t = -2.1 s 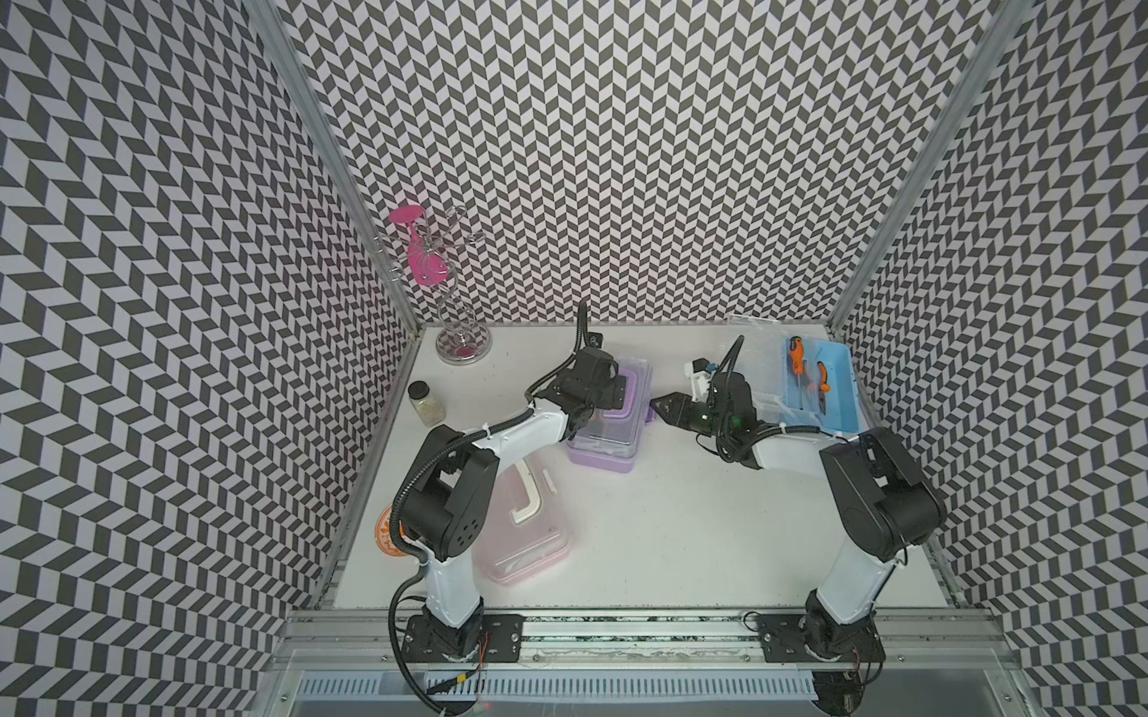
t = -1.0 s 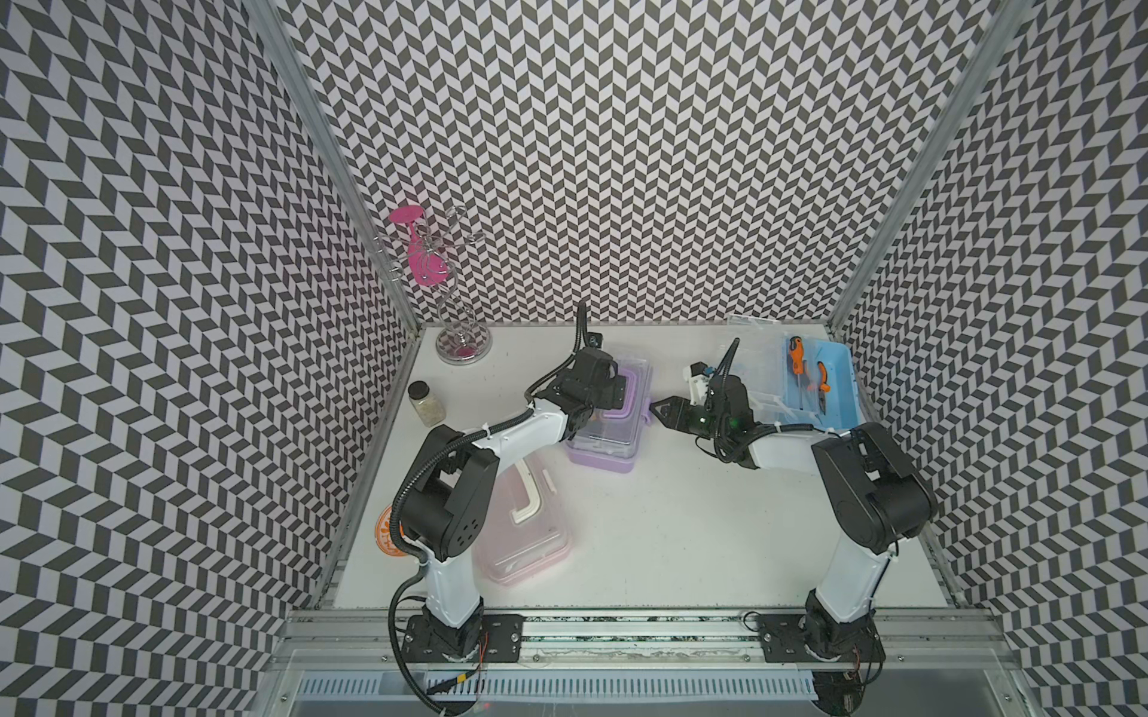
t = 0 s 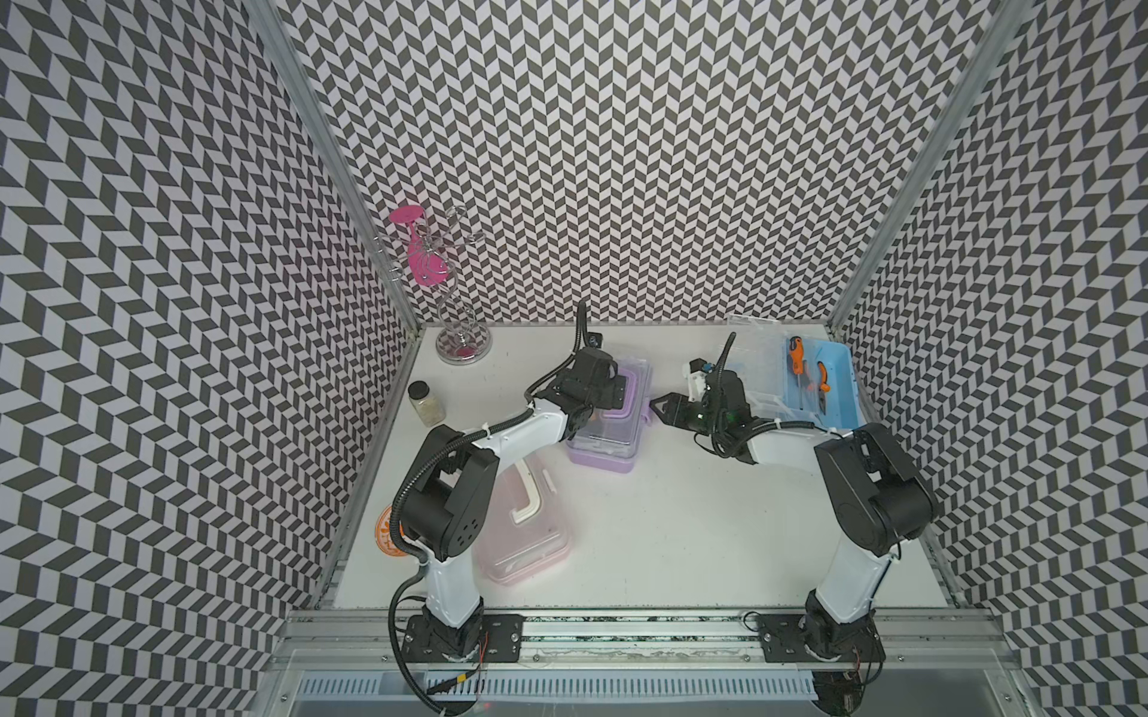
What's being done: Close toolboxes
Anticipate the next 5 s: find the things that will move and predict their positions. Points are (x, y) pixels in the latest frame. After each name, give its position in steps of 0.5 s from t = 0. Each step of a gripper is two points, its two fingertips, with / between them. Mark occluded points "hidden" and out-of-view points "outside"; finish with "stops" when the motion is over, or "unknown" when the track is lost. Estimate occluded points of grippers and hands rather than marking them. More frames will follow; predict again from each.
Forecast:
robot's left gripper: (574, 376)/(615, 382) (574, 375)/(615, 382) (574, 375)/(616, 381) (576, 375)/(617, 380) (575, 372)/(616, 376) (578, 374)/(617, 377) (580, 374)/(619, 376) (581, 368)/(621, 371) (559, 347)/(605, 349) (518, 382)/(567, 377) (474, 389)/(525, 375)
robot's right gripper: (650, 403)/(662, 407) (656, 404)/(669, 407) (652, 407)/(667, 410) (645, 409)/(659, 412) (642, 405)/(656, 408) (641, 409)/(656, 413) (636, 406)/(651, 409) (641, 398)/(658, 402) (653, 398)/(677, 399) (613, 440)/(636, 430) (544, 482)/(571, 460)

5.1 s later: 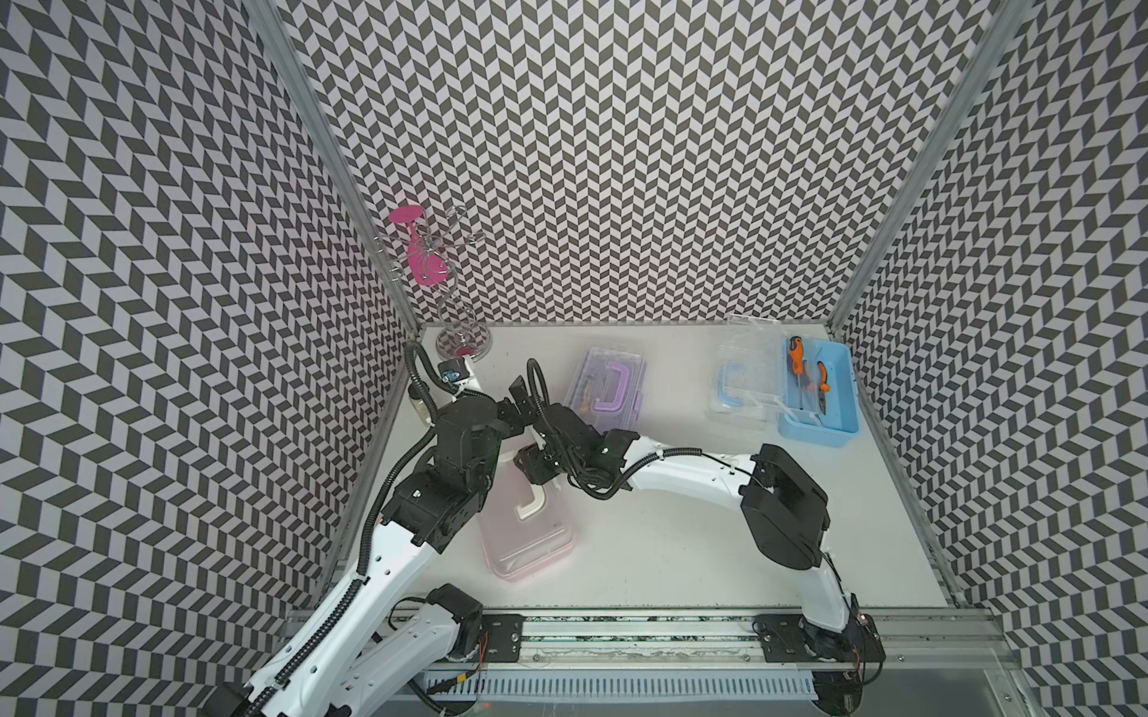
purple toolbox: (605, 403) (607, 401) (618, 394) (629, 387) (645, 381) (658, 379) (664, 376) (664, 373) (664, 373) (662, 374) (652, 377)
pink toolbox: (520, 511) (527, 497) (541, 459) (554, 422) (561, 402) (561, 401) (561, 399) stops
robot's left gripper: (471, 391)/(523, 377) (470, 395)/(521, 380) (468, 395)/(519, 380) (477, 394)/(526, 379) (496, 394)/(544, 383) (518, 394)/(564, 389) (580, 398)/(625, 408) (636, 414)/(676, 434) (641, 432)/(678, 453) (629, 436)/(667, 455) (616, 419)/(655, 435)
robot's right gripper: (533, 490)/(562, 467) (522, 473)/(549, 456) (525, 447)/(546, 437) (546, 411)/(567, 405) (573, 360)/(594, 359) (588, 344)/(617, 345) (674, 322)/(706, 328) (769, 354)/(800, 370) (814, 370)/(838, 387) (812, 386)/(817, 389) (801, 391)/(803, 392)

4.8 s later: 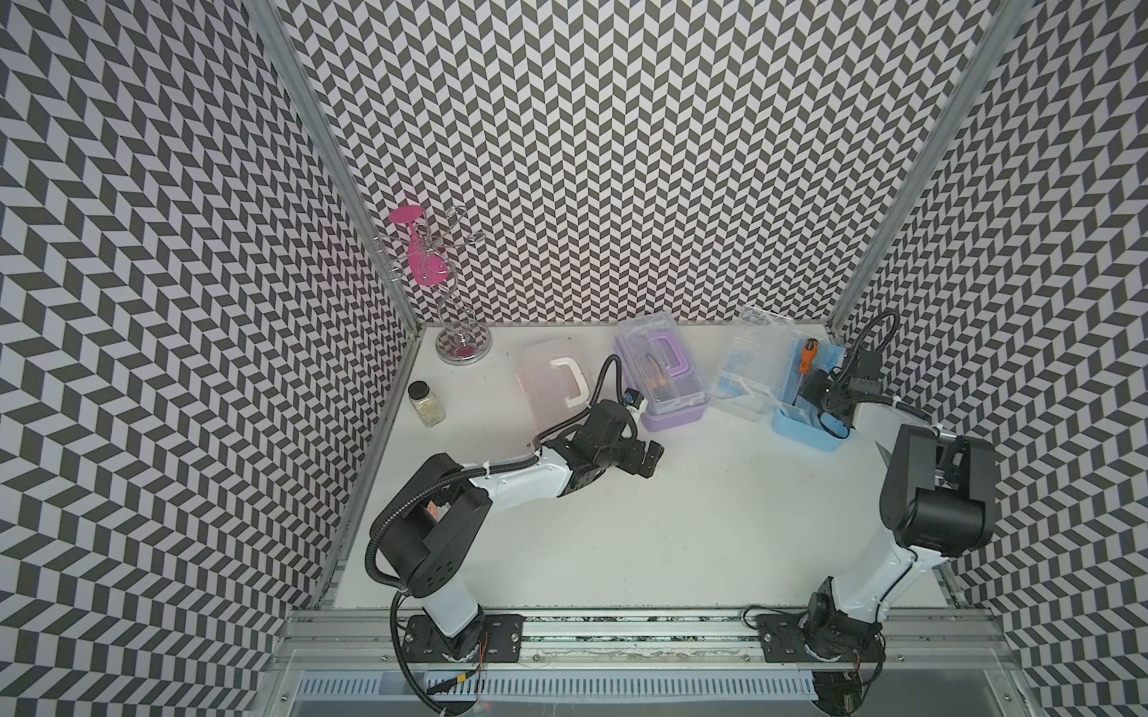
purple toolbox: (660, 375) (643, 380) (615, 378) (587, 376) (576, 376) stops
pink toolbox: (556, 394) (551, 394) (532, 393) (511, 393) (499, 393) (490, 393) stops
blue toolbox with clear lid: (786, 380) (754, 390) (726, 405) (698, 419) (690, 424) (683, 428) (686, 428) (700, 427) stops
robot's left gripper: (623, 432)/(661, 449) (607, 409)/(646, 423) (601, 399)/(642, 413) (604, 402)/(644, 414) (606, 403)/(646, 415) (607, 405)/(647, 417) (616, 413)/(655, 426) (635, 410)/(674, 424) stops
robot's right gripper: (808, 387)/(810, 388) (777, 397)/(779, 398) (754, 410)/(756, 411) (725, 426)/(727, 426) (703, 430)/(708, 431) (697, 426)/(717, 430) (717, 406)/(753, 416) (730, 411)/(767, 424) (741, 403)/(779, 418) (741, 413)/(779, 430) (731, 418)/(764, 434)

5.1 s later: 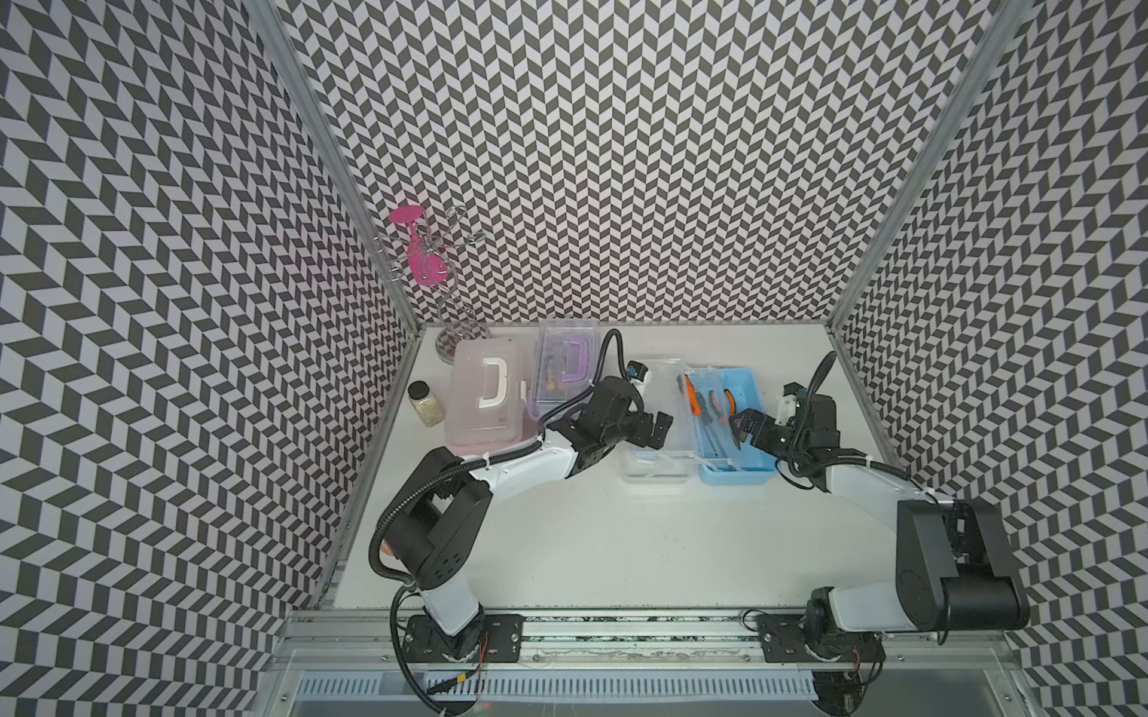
robot's left gripper: (634, 406)/(673, 420) (642, 398)/(681, 413) (643, 398)/(684, 413) (645, 395)/(687, 410) (645, 395)/(687, 411) (647, 397)/(689, 414) (648, 397)/(689, 414) (652, 400)/(693, 418) (658, 397)/(700, 416) (670, 394)/(713, 417) (603, 371)/(649, 381)

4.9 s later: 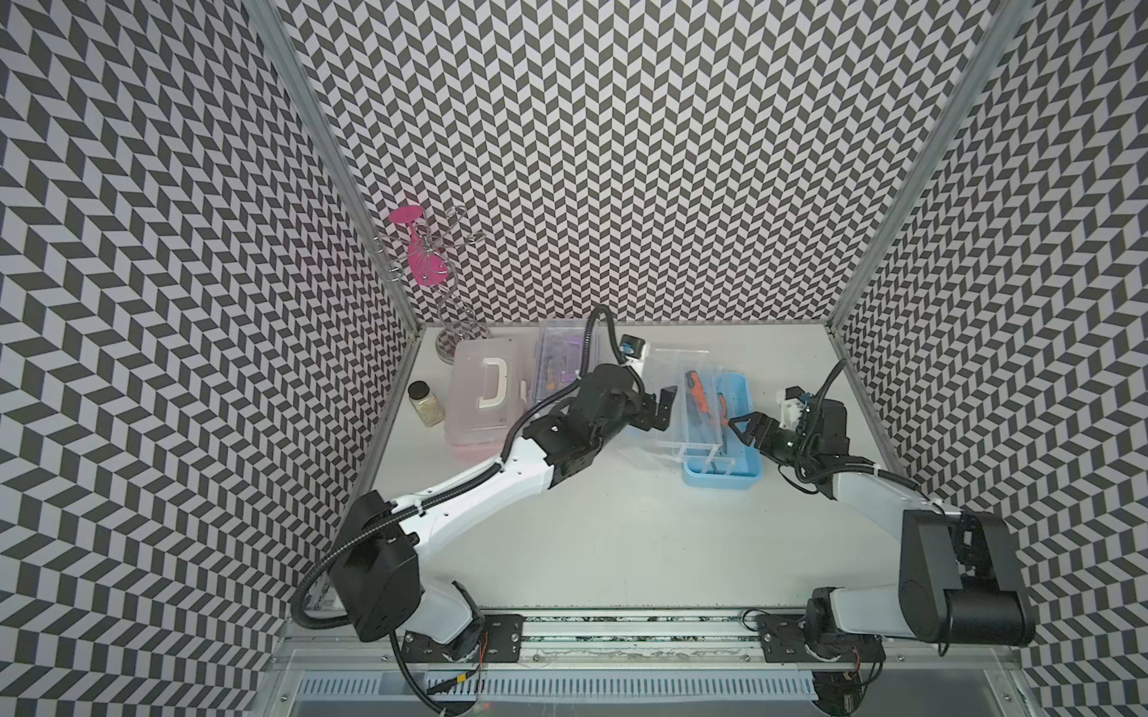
blue toolbox with clear lid: (701, 419) (696, 418) (700, 416) (699, 418) (698, 419) (698, 422) (698, 423) (685, 423) (662, 427) (642, 431) (641, 433)
robot's left gripper: (627, 372)/(673, 388) (590, 391)/(629, 396) (643, 399)/(679, 412) (678, 406)/(714, 423) (680, 405)/(718, 424) (664, 401)/(702, 416) (657, 406)/(696, 421) (637, 395)/(676, 408) (617, 391)/(657, 401) stops
robot's right gripper: (729, 422)/(751, 436) (729, 425)/(747, 437) (726, 428)/(742, 438) (720, 429)/(736, 439) (719, 429)/(735, 440) (743, 416)/(764, 427) (726, 405)/(754, 421) (705, 400)/(727, 410) (658, 406)/(678, 414) (690, 400)/(719, 408) (687, 454)/(716, 462)

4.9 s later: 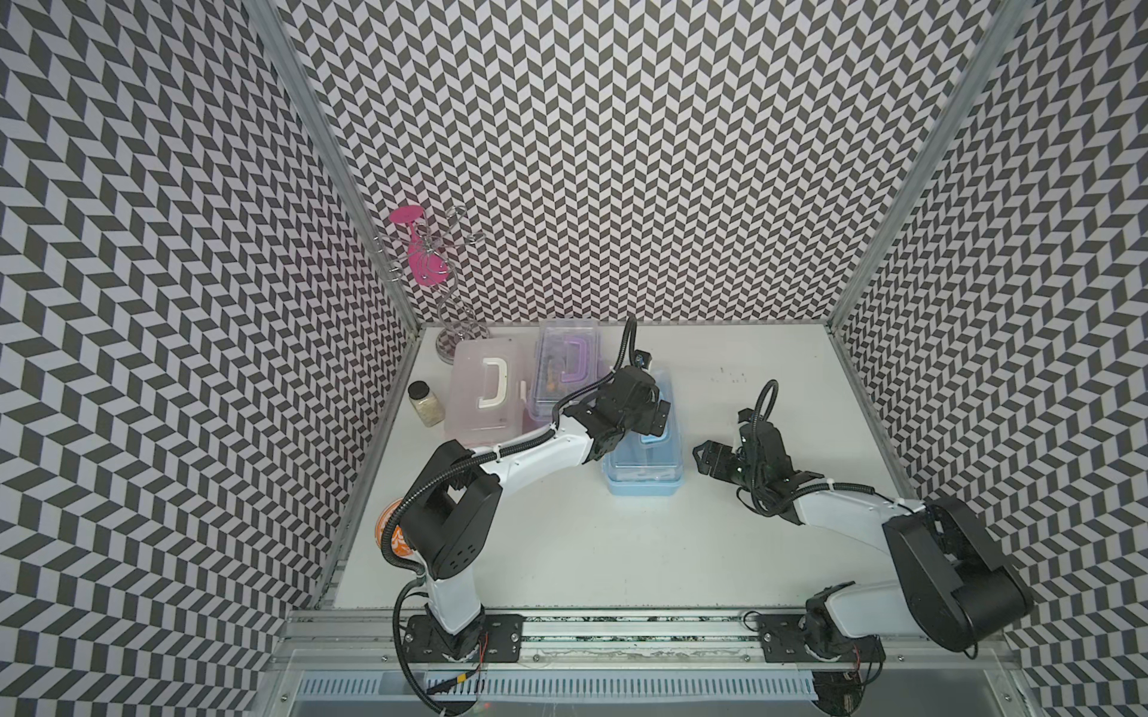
robot's left gripper: (619, 392)/(661, 406) (613, 392)/(655, 407) (613, 392)/(655, 408) (615, 392)/(656, 408) (615, 392)/(657, 408) (616, 391)/(657, 407) (613, 391)/(655, 407) (605, 397)/(647, 412) (587, 399)/(630, 410) (587, 404)/(628, 414) (598, 411)/(639, 422)
robot's right gripper: (693, 451)/(723, 460) (665, 462)/(694, 465) (665, 457)/(695, 460) (677, 445)/(708, 450) (666, 457)/(697, 459) (668, 451)/(700, 454) (678, 434)/(713, 440) (677, 419)/(709, 423) (668, 423)/(682, 430) (670, 433)/(683, 441) (664, 446)/(674, 452)

